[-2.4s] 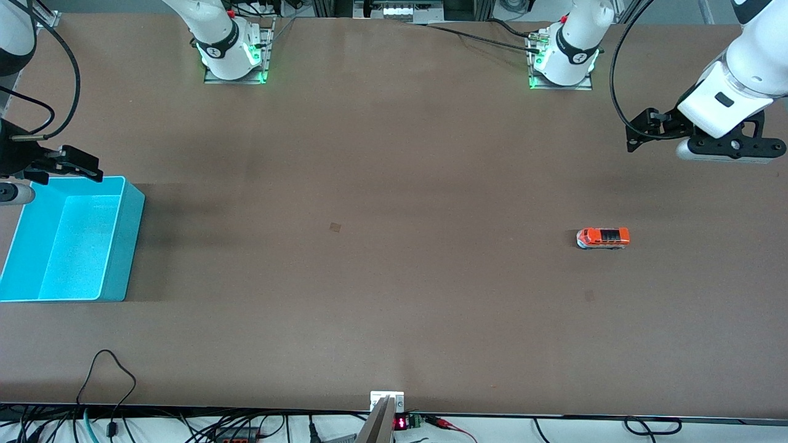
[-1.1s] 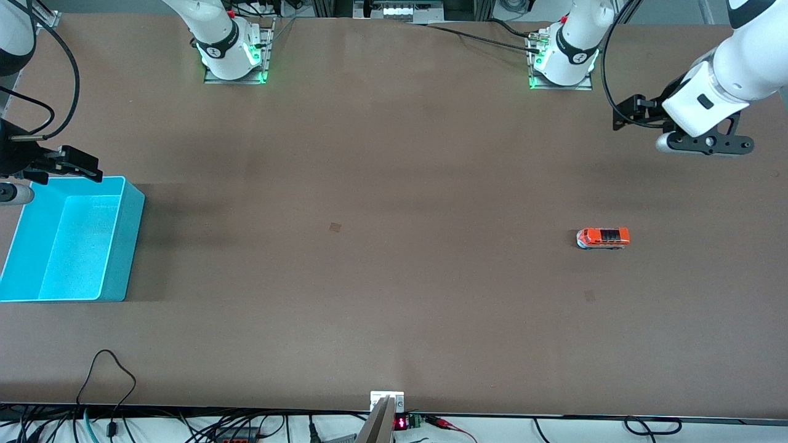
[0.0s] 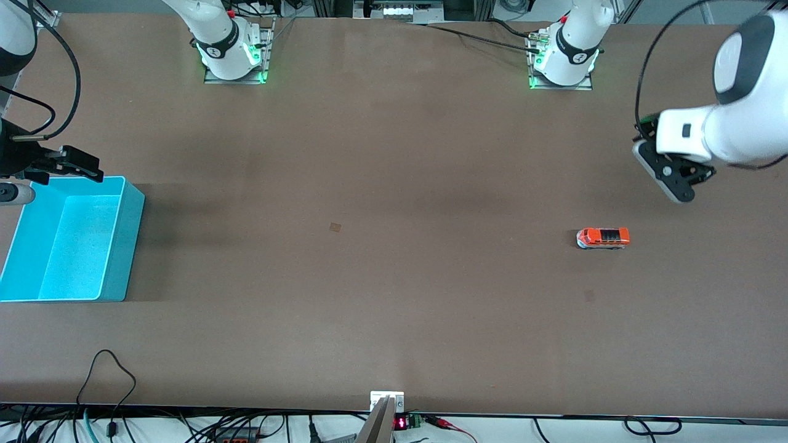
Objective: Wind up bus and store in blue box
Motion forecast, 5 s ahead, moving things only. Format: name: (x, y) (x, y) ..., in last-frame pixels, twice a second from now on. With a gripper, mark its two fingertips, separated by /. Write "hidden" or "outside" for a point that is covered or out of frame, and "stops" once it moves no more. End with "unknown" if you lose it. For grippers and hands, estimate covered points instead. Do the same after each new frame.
orange toy bus: (603, 237) (603, 237) (603, 237) (603, 237) (603, 237) (606, 238) (619, 238) (646, 236) (651, 236) (652, 235) (606, 236)
robot's left gripper: (639, 140)/(666, 172) (644, 200)/(657, 235) (620, 215)/(630, 247) (603, 222)/(610, 253) (599, 228)/(602, 248) (602, 230)/(605, 246) (605, 229)/(607, 246) (643, 227)/(646, 244) (654, 227)/(658, 243) (651, 220)/(656, 247) (648, 209)/(656, 241)

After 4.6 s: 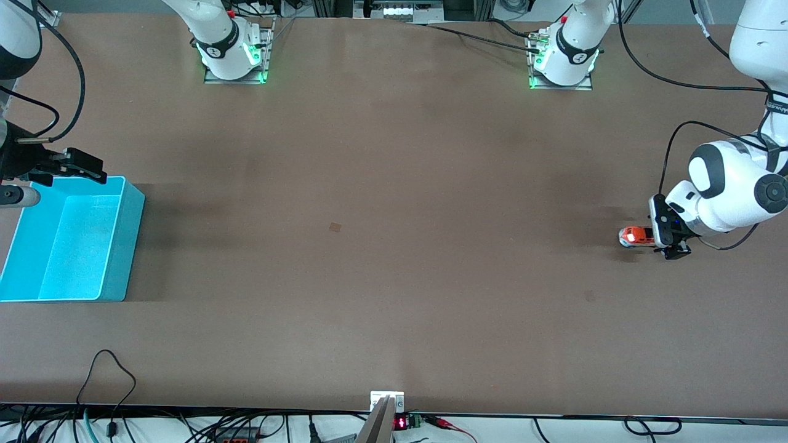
orange toy bus: (645, 236) (591, 236) (506, 237) (389, 238) (273, 240) (187, 241) (156, 242) stops
robot's left gripper: (652, 218)/(658, 249) (646, 204)/(655, 237) (641, 189)/(661, 220) (655, 157)/(689, 184) (668, 150)/(709, 172) (659, 162)/(704, 165) (653, 142)/(700, 147) (649, 144)/(697, 149) (654, 145)/(701, 150) stops
robot's right gripper: (53, 181)/(102, 179) (53, 182)/(102, 179) (53, 182)/(102, 179) (53, 182)/(102, 179) (53, 182)/(102, 179) (53, 182)/(102, 179) (53, 182)/(102, 179) (78, 189)/(126, 184) (109, 205)/(150, 191) (117, 220)/(142, 190) (128, 231)/(145, 200)

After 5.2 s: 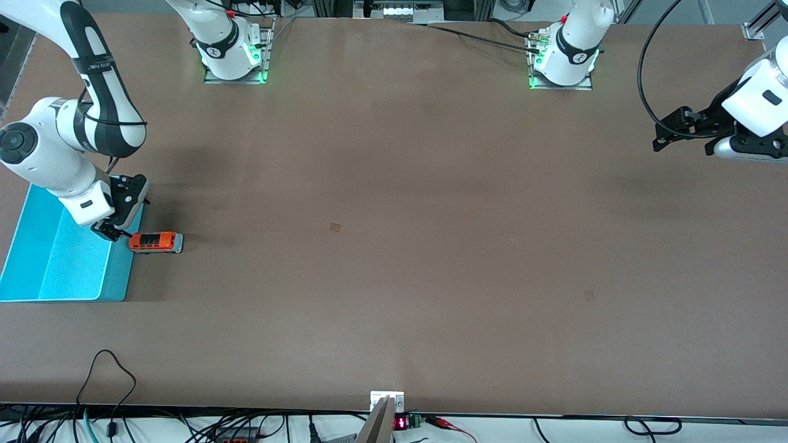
orange toy bus: (156, 242) (156, 242) (156, 242) (156, 242) (156, 242) (158, 245) (156, 247) (133, 243) (88, 230) (65, 232) (75, 240)
robot's right gripper: (128, 235)/(144, 205) (143, 247)/(155, 217) (143, 253)/(156, 223) (144, 255)/(157, 225) (152, 256)/(163, 231) (157, 253)/(164, 236) (157, 261)/(170, 245) (125, 250)/(144, 237) (70, 233)/(93, 227) (50, 239)/(72, 237) (66, 247)/(87, 246)

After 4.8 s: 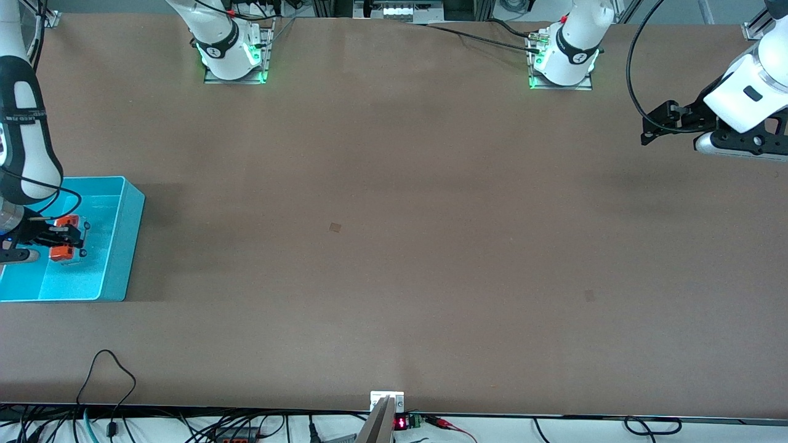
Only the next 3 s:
orange toy bus: (68, 239) (84, 241) stops
robot's right gripper: (59, 245)/(80, 244) (75, 247)/(95, 246) (60, 246)/(92, 245) (29, 248)/(69, 244) (19, 222)/(64, 215) (36, 166)/(87, 160) (40, 151)/(90, 145)

